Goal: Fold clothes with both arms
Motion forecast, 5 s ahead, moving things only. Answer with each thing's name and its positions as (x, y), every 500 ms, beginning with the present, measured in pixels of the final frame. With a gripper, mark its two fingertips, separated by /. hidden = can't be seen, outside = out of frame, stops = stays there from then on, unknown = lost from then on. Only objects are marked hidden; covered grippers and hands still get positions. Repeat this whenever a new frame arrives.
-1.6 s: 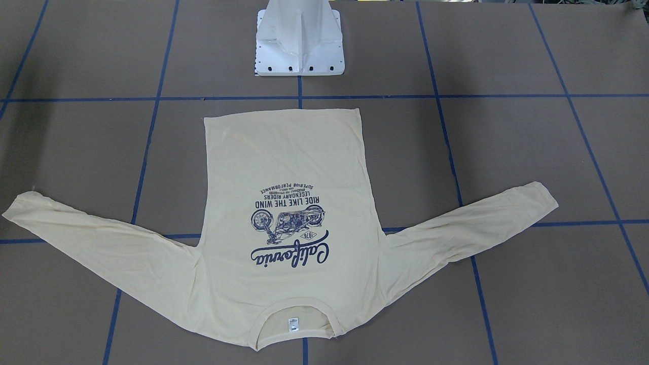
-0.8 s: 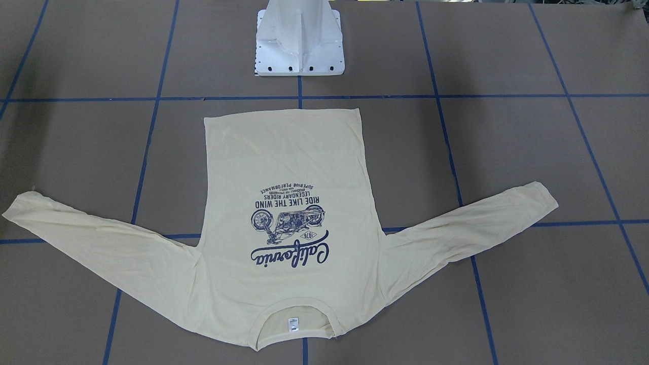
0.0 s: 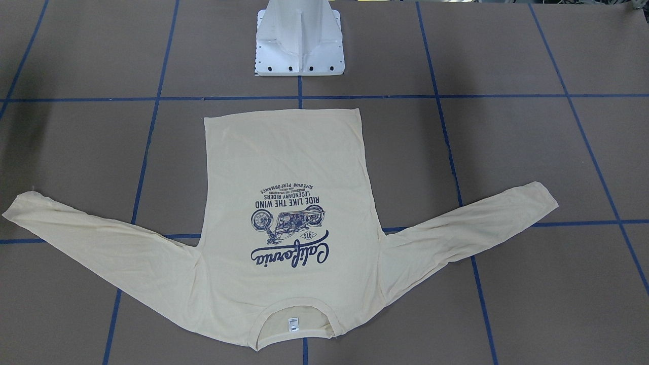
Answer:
robot's left gripper: outside outside outside outside/(645, 110) stops
robot's right gripper: outside (2, 194)/outside (22, 204)/outside (23, 205)/outside (22, 212)/outside (21, 218)/outside (19, 218)/outside (21, 218)/outside (14, 216)/(10, 216) (21, 218)/(20, 218) (92, 225)/(91, 225)

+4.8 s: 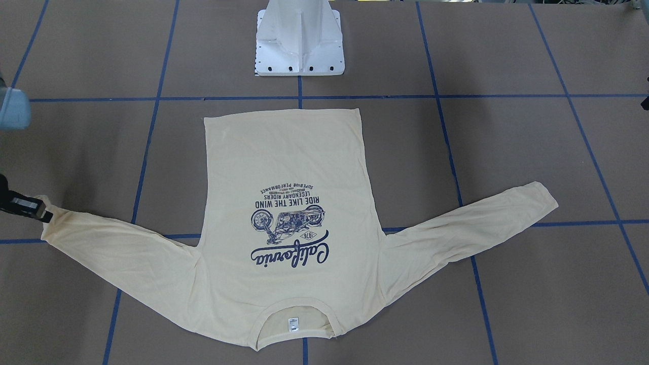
cream long-sleeve printed shirt: (290, 230) (297, 230) (303, 230) (308, 230) stops
robot's left gripper: outside/(644, 109) outside/(644, 109) outside/(644, 109) outside/(644, 110) outside/(645, 110) outside/(645, 111) (640, 147)/(601, 134) (612, 201)/(574, 191) (588, 207)/(554, 195) (580, 202)/(548, 191) (576, 208)/(547, 198)
robot's right gripper: (49, 219)/(49, 219) (158, 229)/(157, 229) (306, 238)/(305, 238) (387, 228)/(386, 228) (414, 228)/(413, 228) (422, 250)/(406, 247) (419, 260)/(382, 249) (305, 242)/(274, 230) (196, 233)/(168, 219) (169, 227)/(141, 215) (170, 225)/(141, 213)

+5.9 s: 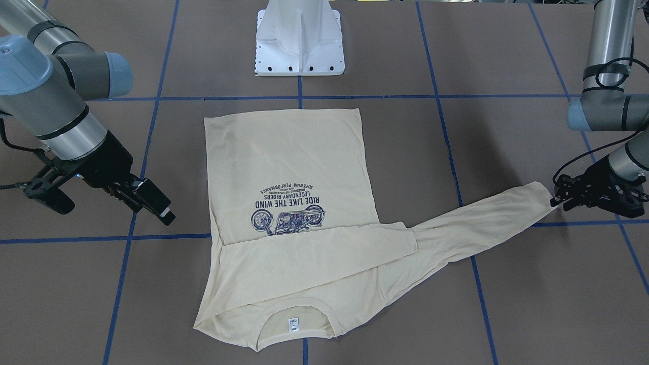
cream long-sleeve printed shirt: (311, 229) (311, 229) (311, 229) (309, 229) (306, 230) (300, 230) (295, 230) stops
robot's left gripper: (563, 208)/(551, 204) (560, 208)/(547, 204) (551, 205)/(545, 203) (527, 197)/(527, 197) (443, 187)/(442, 187) (318, 198)/(318, 198) (234, 230)/(233, 230) (219, 235)/(218, 235) (210, 231)/(194, 234) (205, 223)/(176, 227) (244, 194)/(218, 192)
robot's right gripper: (171, 222)/(143, 210) (171, 222)/(142, 210) (171, 222)/(142, 210) (162, 220)/(135, 209) (96, 221)/(66, 211) (20, 224)/outside (9, 227)/outside (9, 229)/outside (10, 230)/outside (62, 218)/(34, 209) (154, 174)/(132, 166)

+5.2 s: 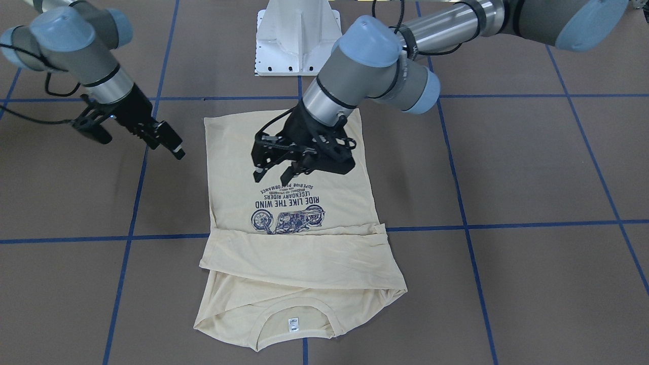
robot's left gripper: (279, 184)/(254, 181) (378, 168)/(356, 160) (397, 168)/(375, 161) stops
robot's right gripper: (181, 159)/(157, 149) (222, 125)/(201, 115) (215, 121)/(196, 111) (216, 121)/(198, 111) (216, 122)/(199, 112) (216, 122)/(199, 113) (215, 122)/(202, 115) (209, 119)/(209, 119) (208, 117)/(208, 117) (211, 120)/(208, 118) (214, 123)/(202, 115)

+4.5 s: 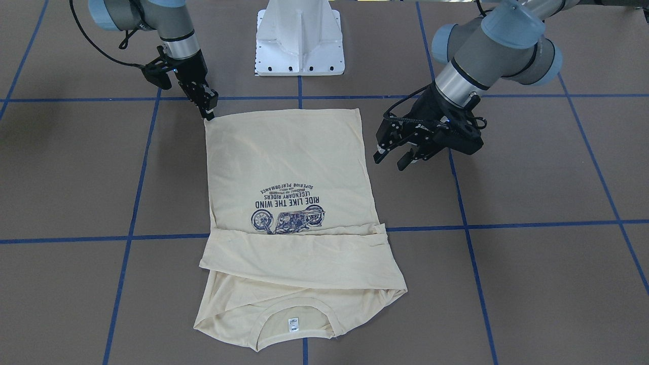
cream long-sleeve printed shirt: (293, 230) (293, 230) (293, 230) (293, 229) (293, 228) (290, 223) (288, 220) stops
robot's left gripper: (398, 168)/(376, 161) (398, 169)/(376, 162) (399, 170)/(377, 163) (399, 171)/(377, 165) (402, 162)/(382, 160) (376, 127)/(358, 128) (359, 100)/(343, 103) (360, 103)/(345, 106) (359, 105)/(345, 108) (355, 106)/(345, 108) (347, 108)/(347, 108)
robot's right gripper: (211, 120)/(208, 118) (214, 123)/(202, 115) (213, 123)/(203, 117) (209, 119)/(208, 119) (208, 112)/(207, 112) (201, 104)/(201, 103) stops

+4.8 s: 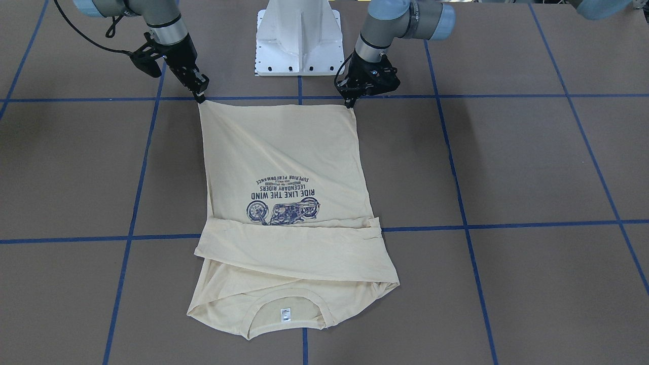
cream long-sleeve printed shirt: (288, 220) (288, 216) (288, 204) (286, 180) (286, 188) (286, 209) (286, 220) (287, 224) (287, 227) stops
robot's left gripper: (351, 107)/(344, 108) (347, 102)/(347, 102) (356, 85)/(356, 85) (369, 67)/(369, 67) (361, 80)/(361, 80) (366, 147)/(365, 147) (390, 187)/(390, 187) (385, 223)/(384, 223) (386, 256)/(386, 256) (388, 263)/(388, 263) (388, 262)/(388, 263)
robot's right gripper: (202, 102)/(202, 102) (204, 101)/(204, 101) (213, 84)/(212, 84) (208, 59)/(208, 59) (197, 70)/(197, 70) (198, 134)/(197, 134) (174, 185)/(174, 184) (182, 228)/(182, 228) (191, 254)/(190, 254) (192, 261)/(192, 261) (193, 265)/(193, 265)

